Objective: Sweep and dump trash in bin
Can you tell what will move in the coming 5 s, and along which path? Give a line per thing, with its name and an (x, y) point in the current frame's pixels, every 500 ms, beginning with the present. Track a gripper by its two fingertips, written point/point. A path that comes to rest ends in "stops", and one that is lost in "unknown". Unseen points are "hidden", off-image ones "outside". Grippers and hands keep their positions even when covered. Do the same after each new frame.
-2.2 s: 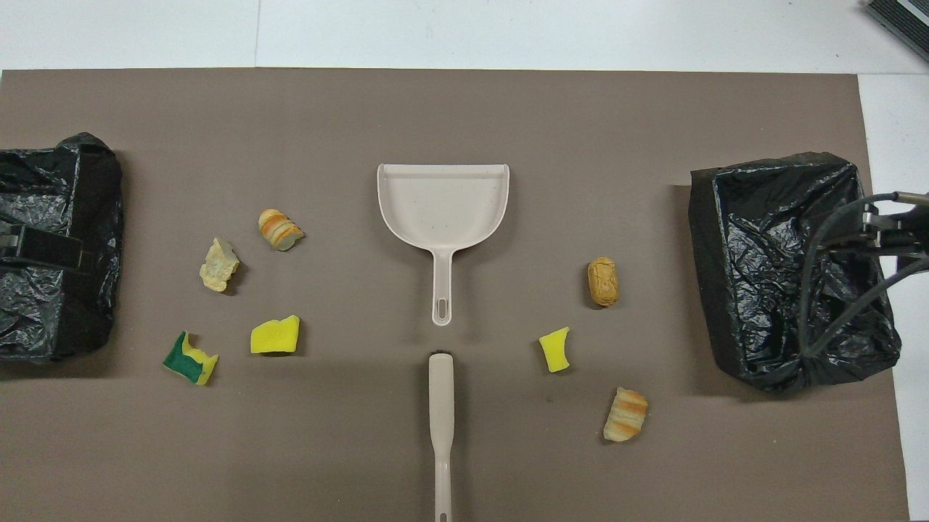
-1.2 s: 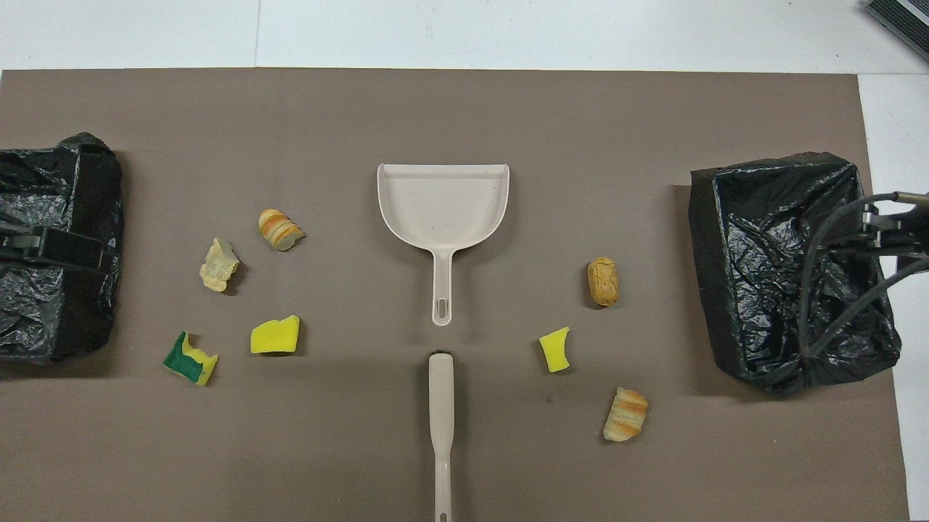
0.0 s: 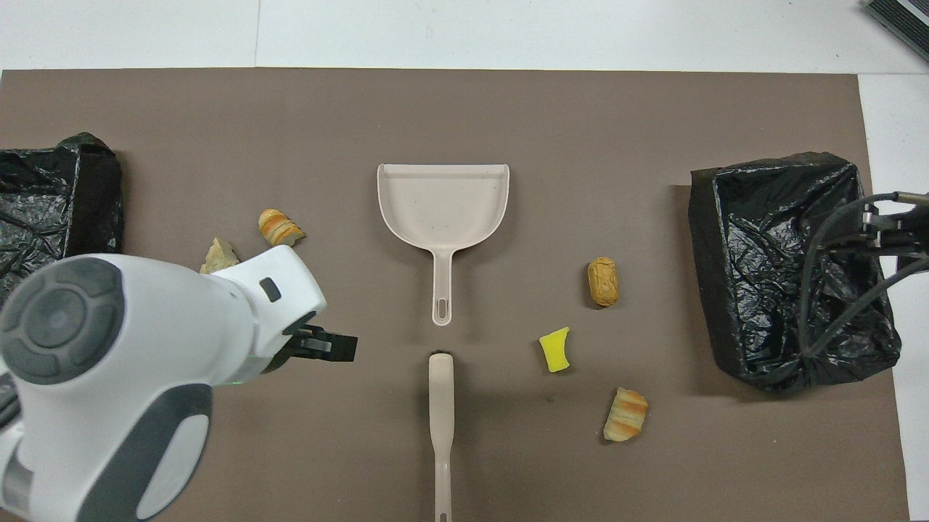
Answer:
beige hand brush: (441, 439) (441, 439) (441, 439) (443, 439) (447, 438) (413, 419) (352, 379) (253, 324) (184, 367) (183, 403) (221, 364)
green and yellow sponge scrap: hidden (189, 360) (189, 360) (189, 360) (189, 360) (189, 360) (189, 360) hidden (189, 360) hidden (231, 333)
robot's left gripper: (339, 342)/(271, 330) (417, 406)/(358, 389) (465, 479)/(410, 462) (471, 493)/(425, 481) (451, 479)/(436, 476) (422, 460)/(405, 459) (361, 409)/(343, 411) (265, 359)/(247, 363) (211, 388)/(194, 399) (215, 423)/(200, 435) (246, 393)/(231, 401)
robot's right gripper: (898, 265)/(811, 249) (898, 265)/(811, 249) (897, 265)/(811, 249) (897, 265)/(811, 249) (897, 265)/(811, 249) (897, 265)/(811, 249) (897, 265)/(811, 249) (897, 265)/(811, 249) (897, 265)/(811, 249) (903, 265)/(817, 248) (843, 247)/(760, 236)

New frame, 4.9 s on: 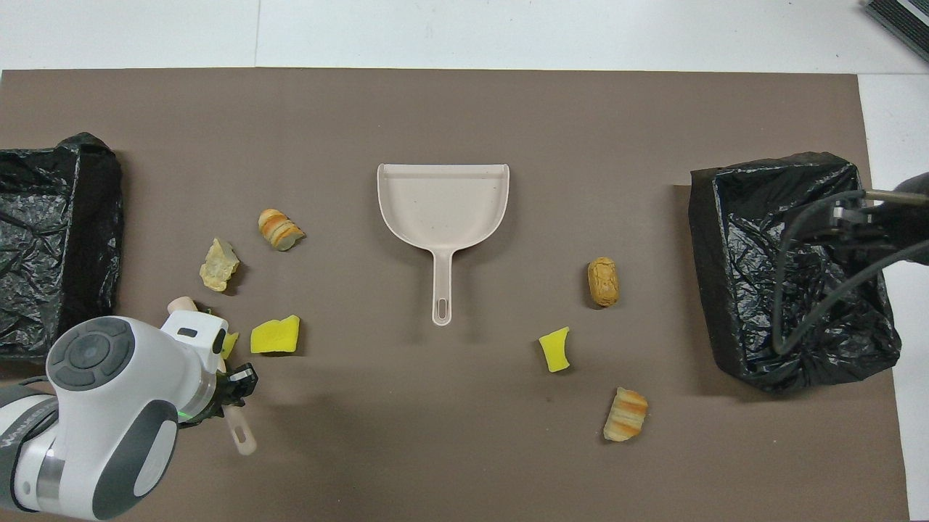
beige dustpan: (443, 223) (443, 223) (443, 223) (443, 223) (443, 223) (450, 220) (441, 211) (445, 228) (457, 251) (472, 268) (474, 271)
beige hand brush: (212, 371) (261, 334) (235, 303) (211, 282) (238, 284) (221, 273) (186, 259) (191, 258) (225, 261) (274, 272) (315, 292)
small striped croissant piece: (280, 229) (280, 229) (280, 229) (283, 228) (293, 225) (297, 225) (298, 225) (296, 224) (306, 221) (331, 215) (366, 226)
pale torn bread piece: (219, 265) (233, 244) (243, 241) (246, 240) (248, 239) (248, 245) (242, 245) (236, 252) (256, 259) (301, 270) (341, 292)
green and yellow sponge scrap: (219, 342) (282, 291) (266, 267) (249, 245) (277, 240) (272, 237) (270, 236) (269, 240) (287, 240) (331, 238) (376, 243)
yellow sponge chunk with green backing: (276, 335) (308, 324) stops
robot's left gripper: (235, 399)/(219, 408) (284, 362)/(268, 368) (249, 339)/(232, 344) (211, 311)/(194, 313) (242, 320)/(226, 319) (225, 311)/(207, 310) (173, 295)/(156, 295) (192, 291)/(177, 291) (218, 290)/(203, 288) (269, 306)/(254, 302) (304, 325)/(289, 322)
robot's right gripper: (874, 255)/(789, 241) (680, 234)/(607, 227) (519, 261)/(458, 256) (470, 278)/(417, 274) (463, 287)/(425, 285) (459, 277)/(441, 275) (468, 265)/(449, 269) (515, 259)/(503, 275) (535, 249)/(531, 268) (542, 249)/(543, 268) (543, 248)/(545, 267)

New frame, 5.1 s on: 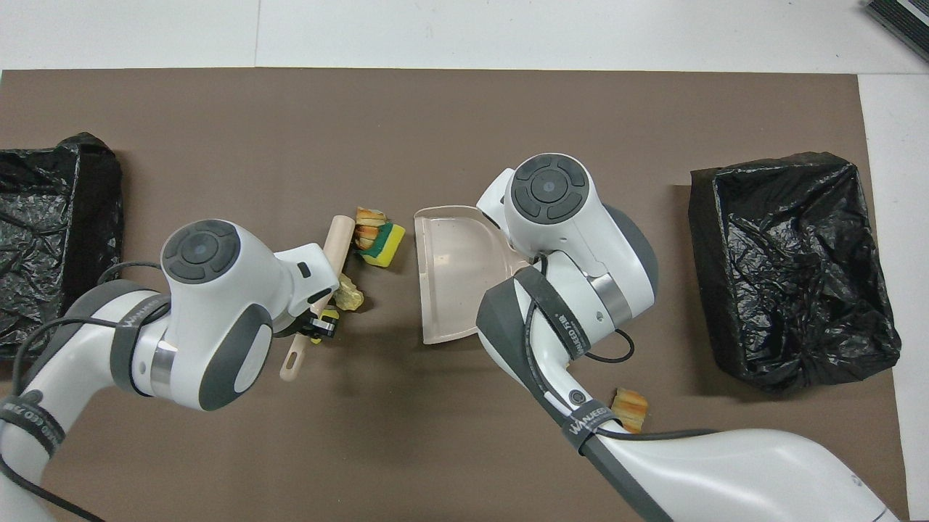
beige dustpan: (475, 271) (475, 271) (476, 270) (475, 269) (470, 267) (469, 270) (470, 274) (472, 273) (475, 269) (495, 252) (583, 230)
beige hand brush: (319, 294) (396, 324) (406, 319) (355, 328) (295, 349) (314, 352) (368, 338) (397, 328) (388, 319) (367, 304) (376, 321)
small striped croissant piece: (370, 228) (422, 232) (428, 230) (427, 229) (421, 226) (420, 230) (420, 233) (421, 233) (422, 228) (440, 208) (519, 184)
pale torn bread piece: (345, 294) hidden hidden (389, 325) (388, 325) (392, 325) (423, 322) (452, 318) (458, 315) (479, 299) (567, 282)
green and yellow sponge scrap: (382, 244) (461, 281) (475, 283) (474, 282) (469, 280) (467, 283) (472, 282) (480, 275) (484, 271) (506, 254) (593, 233)
yellow sponge chunk with green backing: (311, 322) hidden hidden hidden (311, 322) (331, 317) (401, 297) (448, 280) (448, 276) (472, 257) (561, 236)
robot's left gripper: (312, 328)/(297, 324) (387, 359)/(373, 353) (404, 355)/(389, 351) (378, 359)/(362, 364) (317, 376)/(303, 387) (335, 374)/(321, 383) (384, 371)/(370, 377) (436, 354)/(421, 359) (408, 351)/(393, 355) (385, 339)/(369, 342) (386, 353)/(371, 355)
robot's right gripper: (543, 248)/(545, 267) (543, 249)/(545, 267) (545, 247)/(547, 266) (546, 247)/(548, 265) (538, 246)/(540, 265) (537, 251)/(539, 269) (538, 254)/(540, 273) (538, 255)/(540, 273) (545, 252)/(547, 270) (574, 233)/(576, 252) (670, 212)/(673, 232)

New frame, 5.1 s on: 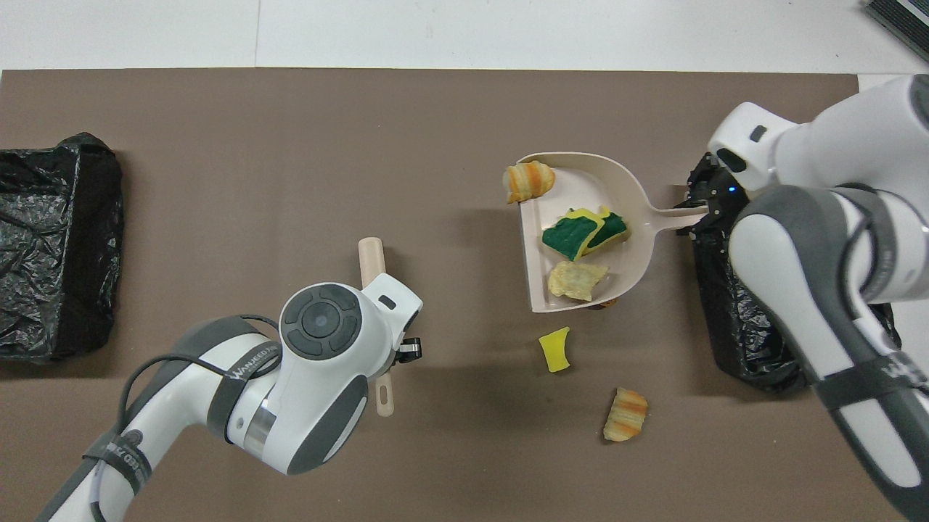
beige dustpan: (594, 228) (746, 230) (860, 259) (886, 258) (869, 257) (886, 258) (872, 244) (850, 227) (767, 189) (657, 121) (509, 125)
beige hand brush: (377, 323) (413, 399) (418, 435) stops
small striped croissant piece: (528, 181) (671, 182) (776, 210) (742, 212) (742, 210) (742, 210) (742, 210) (742, 210) hidden hidden (742, 210)
pale torn bread piece: (578, 280) (727, 286) (834, 313) (845, 306) (794, 304) (746, 294) (747, 296) (748, 297) (748, 297) hidden (748, 297)
green and yellow sponge scrap: (604, 231) (752, 231) (869, 257) (897, 260) (850, 261) (807, 271) (782, 271) (755, 273) (752, 283) hidden (750, 283)
yellow sponge chunk with green backing: (572, 233) (723, 238) (836, 267) (855, 263) (807, 265) (754, 265) (751, 261) (750, 257) hidden hidden (750, 257)
robot's left gripper: (391, 359)/(375, 361) (428, 435)/(412, 437) (431, 474)/(415, 477) (433, 463)/(397, 471) (391, 369)/(337, 390) (311, 268)/(254, 278) (226, 246)/(165, 242) (160, 233)/(89, 232) (145, 249)/(71, 250) (145, 250)/(71, 251) (140, 247)/(64, 248)
robot's right gripper: (686, 210)/(689, 231) (841, 213)/(843, 235) outside outside outside outside outside outside (873, 238)/(855, 259) (709, 203)/(684, 212) (524, 193)/(502, 196)

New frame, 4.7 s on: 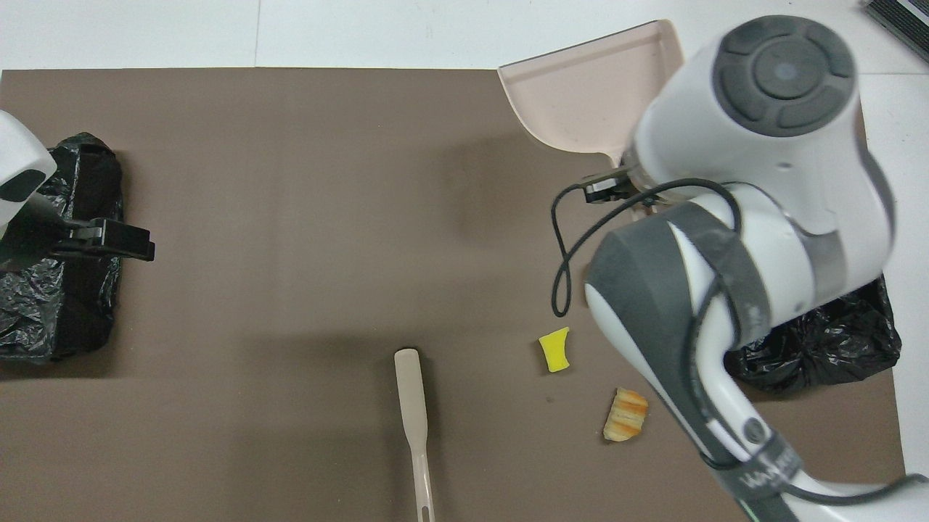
beige dustpan: (602, 104) (465, 139) (415, 189) (410, 201) (406, 209) stops
robot's left gripper: (145, 250)/(71, 251) (138, 247)/(63, 248) (138, 247)/(62, 248) (138, 247)/(62, 248) (138, 247)/(62, 248) (138, 247)/(62, 248) (138, 247)/(62, 248) (138, 247)/(62, 248) (112, 252)/(29, 253) stops
robot's right gripper: (633, 185)/(609, 191) (477, 212)/(456, 214) (429, 249)/(411, 250) (418, 264)/(400, 265) (443, 249)/(398, 247) (545, 175)/(484, 156) (684, 182)/(610, 164) (763, 234)/(676, 219) (811, 272)/(721, 262) (803, 274)/(714, 268) (772, 296)/(685, 294)

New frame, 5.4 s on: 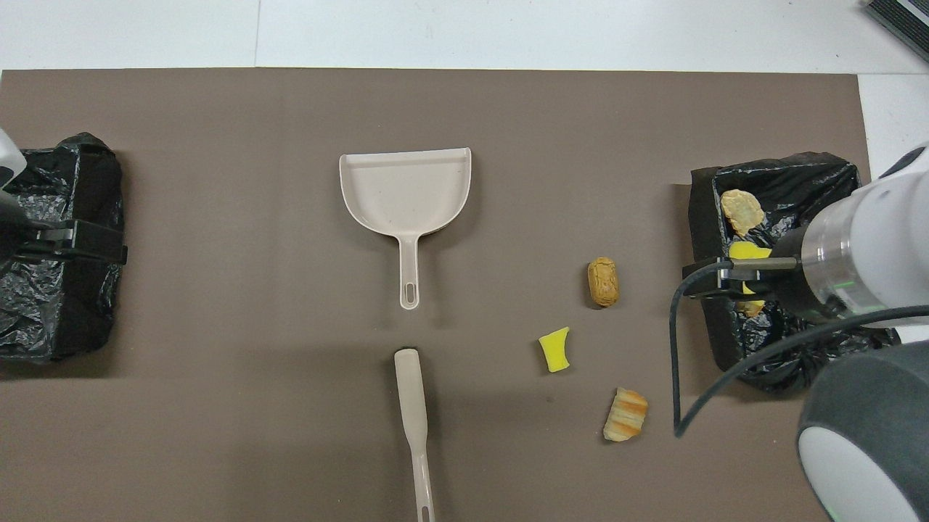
beige dustpan: (406, 209) (406, 209) (406, 209) (406, 209) (392, 198) (347, 180) (302, 179) (275, 197) (266, 231) (295, 248) (298, 252)
robot's left gripper: (117, 253)/(35, 253) (229, 249)/(159, 250) (393, 255)/(336, 257) (432, 265)/(387, 272) (413, 254)/(395, 257) (346, 223)/(327, 225) (268, 228)/(249, 224) (204, 237)/(191, 225) (182, 260)/(177, 244) (213, 271)/(210, 254) (215, 275)/(212, 258)
robot's right gripper: (784, 292)/(696, 288) (807, 260)/(719, 254) (819, 243)/(732, 240) (831, 227)/(744, 229) (832, 226)/(745, 229) (829, 225)/(742, 228) (785, 267)/(700, 275) (615, 352)/(536, 359) (487, 432)/(422, 435) (453, 481)/(396, 484) (452, 490)/(404, 493)

